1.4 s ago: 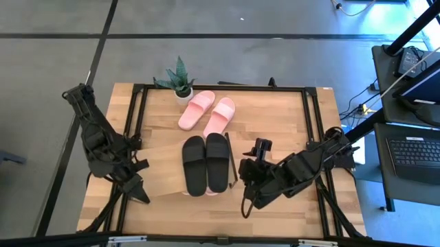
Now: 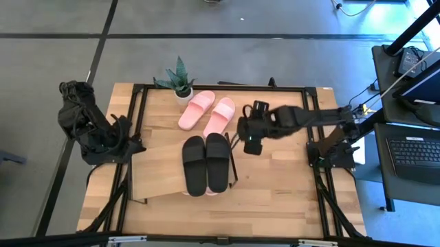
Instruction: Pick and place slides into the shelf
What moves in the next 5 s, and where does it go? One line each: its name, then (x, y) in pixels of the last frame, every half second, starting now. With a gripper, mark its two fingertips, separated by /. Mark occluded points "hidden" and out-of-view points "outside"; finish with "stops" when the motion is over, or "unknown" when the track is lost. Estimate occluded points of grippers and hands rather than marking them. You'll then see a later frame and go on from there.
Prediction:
robot's left gripper: (143, 146)/(146, 150) (145, 128)/(149, 132) (155, 129)/(159, 134) (164, 127)/(169, 131) (180, 111)/(184, 115) (188, 101)/(192, 103) (187, 99)/(191, 100) stops
robot's right gripper: (245, 133)/(248, 120) (232, 106)/(236, 95) (224, 97)/(227, 87) (223, 94)/(226, 84) (227, 91)/(230, 82) (236, 84)/(241, 77) (238, 85)/(243, 80) (231, 98)/(234, 95) (228, 106)/(231, 103) (227, 108)/(231, 105) (226, 116)/(229, 114)

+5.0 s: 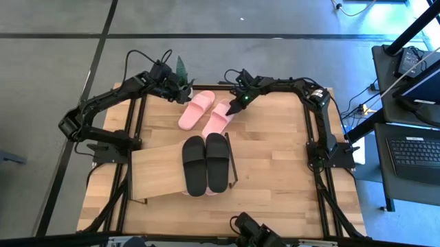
pink slide: (218, 119) (221, 111) (223, 103) (231, 76) (233, 66) (226, 99) (219, 146) (216, 191) (212, 227) (205, 221) (197, 215)
robot's left gripper: (187, 98)/(191, 99) (187, 98)/(191, 99) (187, 98)/(191, 99) (190, 101)/(193, 102) (196, 94)/(197, 99) (186, 108)/(185, 113) (179, 131)/(177, 138) (179, 162)/(175, 170) (179, 197)/(175, 206) (178, 213)/(175, 222) (175, 219)/(173, 227)
robot's right gripper: (226, 116)/(229, 114) (226, 114)/(227, 113) (225, 103)/(225, 103) (235, 77)/(235, 77) (241, 65)/(241, 64) (236, 94)/(236, 94) (231, 164)/(230, 164) (232, 225)/(232, 225) (222, 229)/(222, 229) (215, 223)/(215, 222) (212, 218)/(212, 217)

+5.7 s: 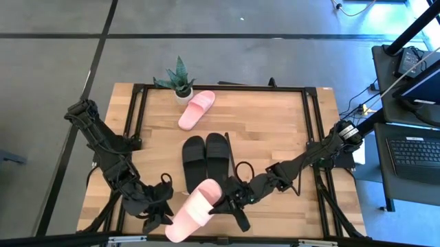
pink slide: (194, 211) (192, 210) (193, 215) (196, 224) (195, 230) (186, 230) (181, 226) (181, 222) stops
robot's left gripper: (173, 216)/(173, 224) (175, 215)/(173, 223) (174, 220)/(174, 223) (178, 240)/(177, 242) outside outside outside (174, 245)/(175, 246) (173, 242)/(174, 243) (173, 243)/(174, 244) (176, 240)/(179, 241)
robot's right gripper: (209, 213)/(209, 212) (207, 210)/(207, 209) (207, 208)/(206, 207) (217, 224)/(216, 221) (232, 239)/(231, 237) outside outside outside outside outside (244, 246)/(243, 244)

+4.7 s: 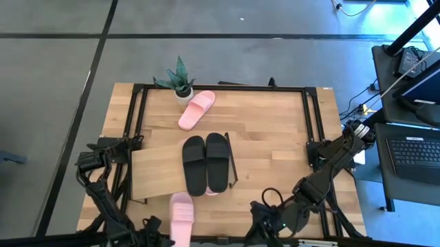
robot's left gripper: (174, 242)/(175, 243) (176, 242)/(179, 243) (176, 243)/(179, 244) (176, 242)/(179, 244) (174, 244)/(180, 246) outside outside (178, 232)/(179, 245) (179, 223)/(181, 234) (178, 230)/(180, 242) (178, 236)/outside
robot's right gripper: (244, 246)/(244, 244) (244, 246)/(243, 244) outside/(244, 245) outside/(244, 245) outside/(244, 245) outside/(243, 245) (241, 242)/(240, 240) (239, 240)/(238, 237) (237, 241)/(236, 238) stops

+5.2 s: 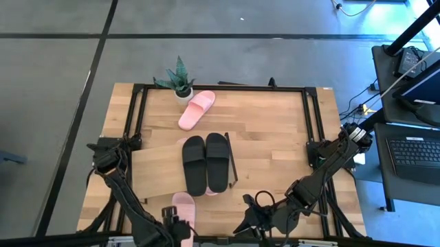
pink slide: (183, 221) (183, 221) (182, 220) (180, 219) (178, 218) (178, 215) (177, 211) (176, 210) (176, 209) (176, 209) (175, 202)
robot's left gripper: (180, 227)/(181, 240) (182, 216)/(182, 227) (183, 213)/(182, 224) (179, 214)/(179, 215) (172, 208)/(172, 208) (173, 200)/(174, 201) (171, 199)/(173, 204) (171, 203)/(174, 213) outside (189, 245)/outside (183, 235)/(186, 245)

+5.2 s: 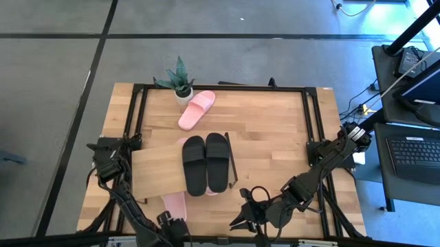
pink slide: (174, 200) (173, 193) (171, 186) (170, 183) (170, 183) (170, 183) hidden hidden hidden hidden hidden
wooden shelf with black legs: (181, 169) (181, 169) (181, 169) (181, 169) (181, 169) (181, 169) (179, 169) (178, 171) (174, 177) (173, 179) (171, 181)
black slide: (195, 166) (195, 166) (195, 166) (195, 166) (195, 166) (194, 166) (192, 167) (191, 168) (187, 175) (185, 178) (183, 181)
black slide: (217, 163) (217, 163) (217, 163) (217, 163) (217, 163) (217, 163) (214, 164) (214, 166) (210, 175) (209, 178) (207, 183)
robot's left gripper: (180, 228)/(184, 238) (176, 214)/(181, 222) (172, 211)/(178, 219) (175, 236)/(180, 246) (176, 216)/(183, 227) (187, 199)/(193, 211) (190, 196)/(195, 207) (190, 196)/(194, 208) stops
robot's right gripper: (231, 230)/(230, 227) (229, 227)/(229, 225) (229, 226)/(228, 224) (229, 227)/(228, 224) (233, 205)/(233, 202) (246, 176)/(247, 174) (234, 184)/(235, 181) (233, 181)/(233, 181) (225, 191)/(225, 191) (220, 190)/(220, 190) (217, 185)/(217, 185)

